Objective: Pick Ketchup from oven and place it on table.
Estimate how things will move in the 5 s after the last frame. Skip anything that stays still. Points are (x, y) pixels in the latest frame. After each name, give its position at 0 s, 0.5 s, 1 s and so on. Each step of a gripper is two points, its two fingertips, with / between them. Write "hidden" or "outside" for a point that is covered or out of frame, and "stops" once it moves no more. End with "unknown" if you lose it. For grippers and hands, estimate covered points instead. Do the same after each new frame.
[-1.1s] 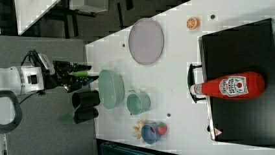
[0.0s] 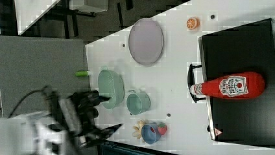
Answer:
red ketchup bottle: (230, 86) (230, 86) (230, 86) (230, 86) (228, 85) (226, 84) (202, 80) (114, 71) (101, 78) (122, 84) (156, 89)
black two-finger robot gripper: (110, 98)/(122, 124) (163, 85)/(171, 114) (189, 80)/(195, 109) (215, 75)/(218, 104) (228, 72)/(230, 100) (225, 70)/(227, 98) (201, 67)/(205, 93) (110, 60)/(122, 81) (100, 69)/(109, 83) (122, 77)/(130, 88) (152, 84)/(159, 95)

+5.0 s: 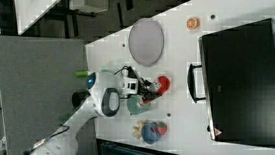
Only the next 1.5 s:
red ketchup bottle: (156, 89) (159, 89) (161, 89) (164, 89)
black two-finger robot gripper: (155, 84)/(162, 95) (126, 81)/(134, 95) (98, 78)/(107, 95) (69, 75)/(79, 95)

